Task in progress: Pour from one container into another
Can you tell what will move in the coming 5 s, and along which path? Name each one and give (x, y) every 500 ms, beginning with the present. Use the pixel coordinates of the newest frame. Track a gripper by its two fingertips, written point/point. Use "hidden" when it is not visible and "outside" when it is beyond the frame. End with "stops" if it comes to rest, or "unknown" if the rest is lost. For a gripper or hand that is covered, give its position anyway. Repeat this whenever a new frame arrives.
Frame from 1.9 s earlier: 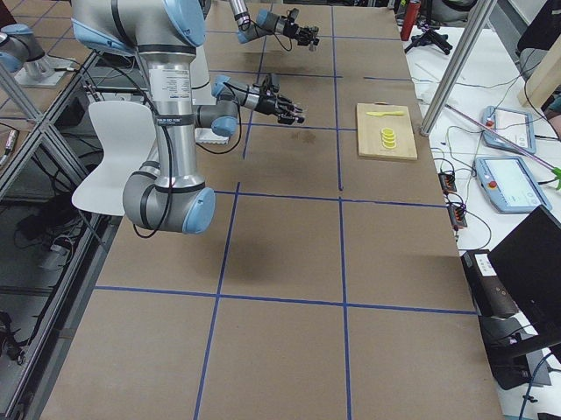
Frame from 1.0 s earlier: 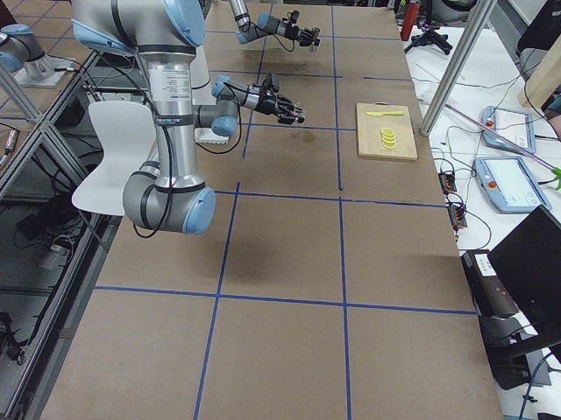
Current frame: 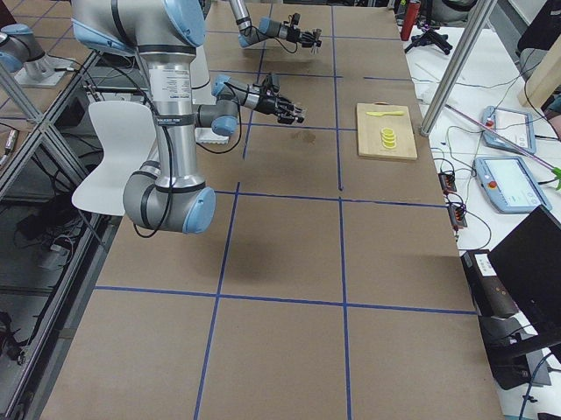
robot's left gripper: (318, 48)/(318, 50) (316, 51)/(315, 53) (315, 53)/(314, 55) (314, 54)/(314, 56) (314, 54)/(313, 56) (314, 55)/(313, 57) (313, 54)/(312, 59) (312, 50)/(309, 59) (311, 48)/(308, 56) (306, 45)/(302, 53) (299, 41)/(295, 48)

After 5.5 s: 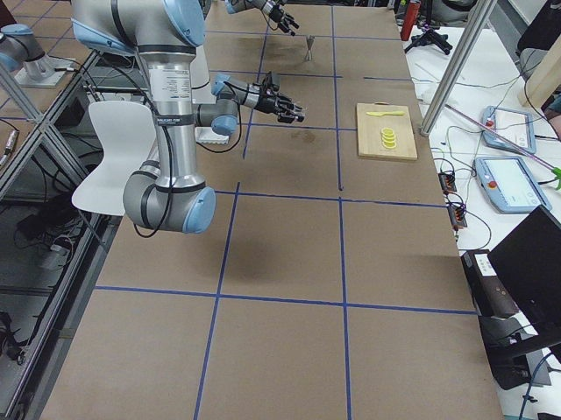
small clear glass cup: (298, 113) (298, 125) (298, 137) (299, 153) (298, 170) (296, 176) (294, 180) (292, 183) stops
robot's left gripper: (296, 33)/(292, 40) (308, 23)/(307, 31) (329, 14)/(328, 23) (339, 9)/(339, 18) (342, 9)/(341, 18) (342, 9)/(342, 17) (343, 8)/(343, 17) (342, 10)/(342, 18) (339, 12)/(339, 20) stops
robot's right gripper: (302, 112)/(303, 120) (302, 116)/(304, 124) (302, 128)/(303, 137) (304, 151)/(304, 160) (304, 168)/(304, 177) (300, 178)/(300, 187) (299, 180)/(299, 189) stops

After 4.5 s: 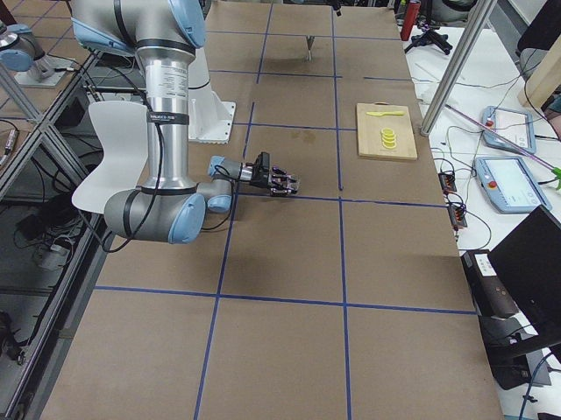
robot's left gripper: (336, 14)/(336, 21) (337, 11)/(336, 18) (338, 3)/(336, 11) (334, 2)/(332, 9) (333, 2)/(331, 9) (333, 2)/(332, 9) (333, 2)/(331, 9) outside/(329, 6) outside/(329, 3) stops
robot's right gripper: (296, 183)/(297, 192) (296, 183)/(297, 192) (295, 182)/(296, 192) (294, 179)/(294, 192) (290, 175)/(291, 192) (283, 180)/(284, 198) (277, 195)/(280, 216) (279, 206)/(283, 227) (307, 224)/(311, 247) (350, 231)/(358, 254) (352, 249)/(366, 275)

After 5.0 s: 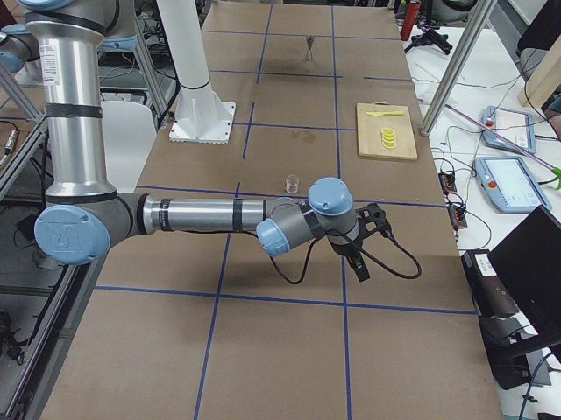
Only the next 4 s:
robot's left gripper: outside/(324, 3) outside/(322, 3) outside/(318, 2) outside outside/(316, 2) outside/(315, 4) outside/(312, 4) stops
robot's right gripper: (349, 249)/(363, 276) (322, 255)/(335, 284) (313, 260)/(326, 288) (313, 259)/(324, 287) (313, 253)/(324, 281) stops

